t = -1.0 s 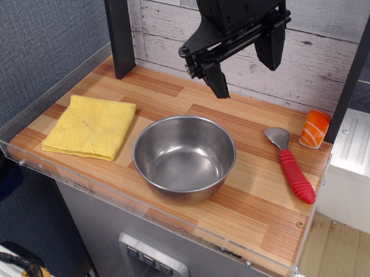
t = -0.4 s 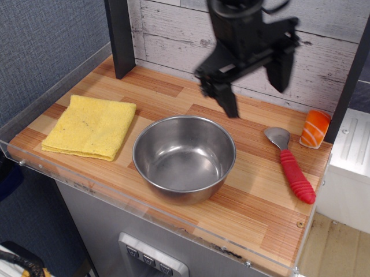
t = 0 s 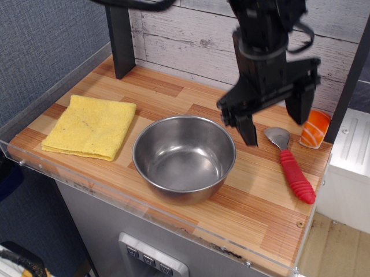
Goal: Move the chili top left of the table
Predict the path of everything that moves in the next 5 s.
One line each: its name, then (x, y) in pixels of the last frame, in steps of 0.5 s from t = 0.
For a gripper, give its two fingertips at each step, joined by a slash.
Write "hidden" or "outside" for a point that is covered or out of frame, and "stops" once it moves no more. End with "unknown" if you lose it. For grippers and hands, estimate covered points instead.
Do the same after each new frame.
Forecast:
spoon with red handle: (291, 166) (291, 166) (291, 166) (293, 165) (293, 165) (298, 159) (306, 149) (284, 112) (261, 74) (224, 68) (189, 72)
black robot gripper: (252, 145)/(301, 123) (267, 163)/(313, 145) (263, 167)/(306, 152) (272, 165)/(304, 156) (280, 162)/(300, 157) (283, 156)/(303, 151) (289, 146)/(309, 140) (265, 110)/(283, 102) (240, 74)/(256, 63) (204, 69)/(216, 57) (172, 74)/(182, 63)

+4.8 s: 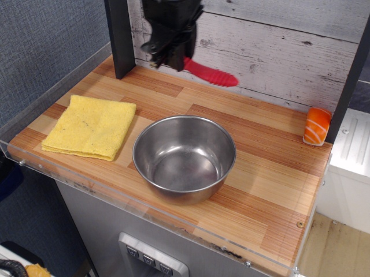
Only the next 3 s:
spoon with red handle: (198, 69) (176, 77) (167, 90) (164, 96) stops
black robot gripper: (179, 70)/(190, 59) (160, 79)/(170, 68) (155, 94)/(164, 84) (154, 102)/(168, 85) (159, 95)/(177, 73) (166, 80)/(186, 54) (171, 57)/(192, 27)

